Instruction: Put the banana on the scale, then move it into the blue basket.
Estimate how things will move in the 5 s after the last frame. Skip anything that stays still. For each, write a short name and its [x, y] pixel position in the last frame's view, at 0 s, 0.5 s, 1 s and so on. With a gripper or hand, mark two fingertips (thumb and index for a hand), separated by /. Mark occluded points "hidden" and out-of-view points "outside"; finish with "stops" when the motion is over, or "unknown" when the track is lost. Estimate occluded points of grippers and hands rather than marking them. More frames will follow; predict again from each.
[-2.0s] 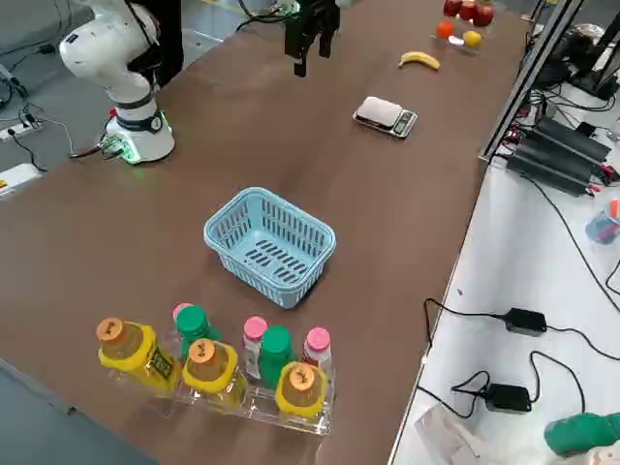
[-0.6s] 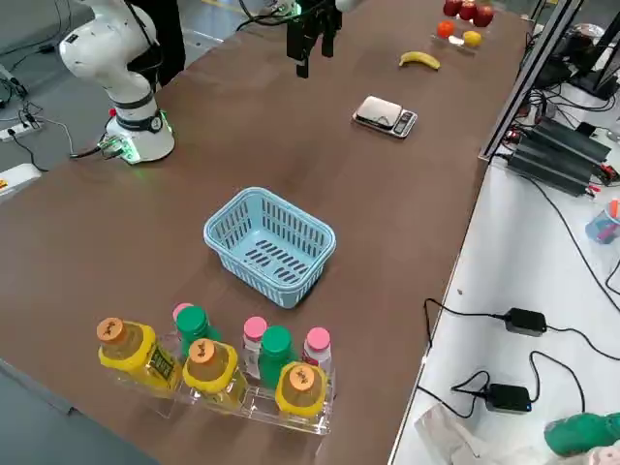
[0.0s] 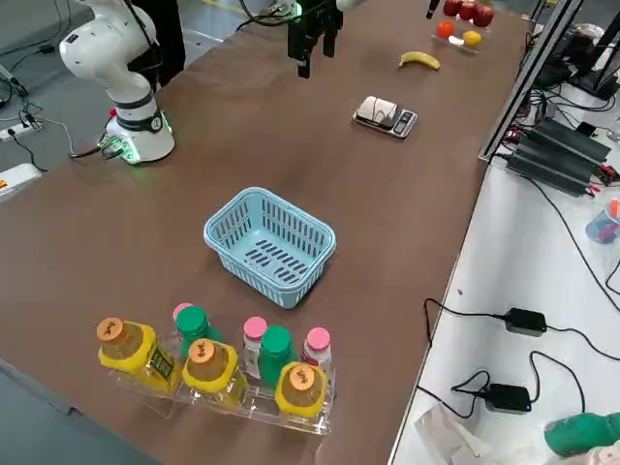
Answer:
yellow banana: [419, 59] [419, 59] [419, 59] [414, 64] [405, 73] [396, 82] [387, 98] [384, 105] stops
right gripper: [428, 18]/[432, 11] [424, 37]/[428, 29] [419, 56]/[423, 47] [412, 68]/[416, 59] [402, 76]/[406, 68] [392, 85]/[396, 77] [383, 100]/[387, 92] [380, 98]/[384, 89] [381, 83]/[385, 72] [382, 67]/[386, 56] outside
human hand: outside outside [158, 38]/[162, 43] [160, 35]/[164, 41] [162, 31]/[168, 37] [165, 27]/[173, 34] [160, 33]/[164, 39] outside outside outside outside

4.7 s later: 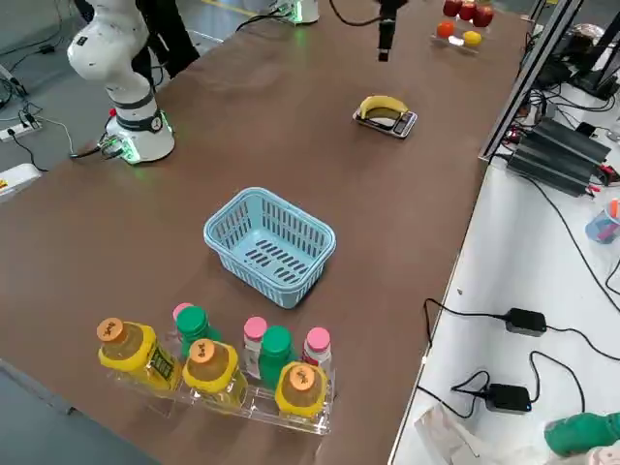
yellow banana: [384, 105] [384, 105] [384, 105] [384, 105] [387, 102] [391, 99] [369, 121] [330, 160] [292, 200] [278, 209] [264, 218]
left gripper: outside outside [390, 93]/[384, 80] [389, 102]/[384, 95] [391, 103]/[387, 97] [393, 101]/[390, 95] [372, 124]/[371, 117] [335, 164]/[337, 154] [298, 203]/[303, 192] [286, 213]/[292, 201] [274, 222]/[281, 209]

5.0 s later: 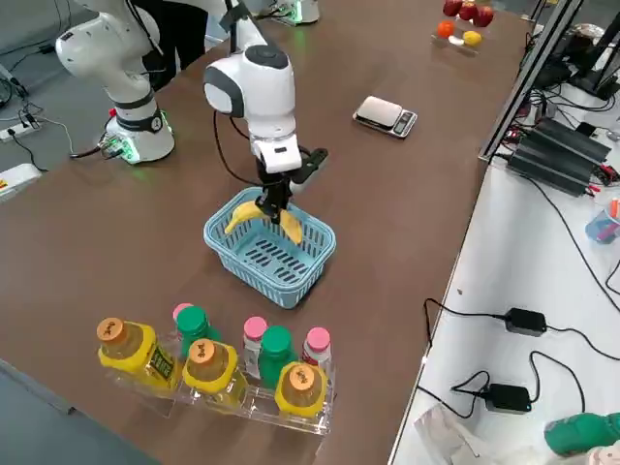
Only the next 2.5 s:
yellow banana: [264, 218] [263, 229] [262, 241] stops
left gripper: [274, 222]/[281, 209] [291, 203]/[303, 186] [308, 184]/[325, 163] [310, 126]/[330, 105] [309, 59]/[330, 39] [308, 51]/[328, 32]

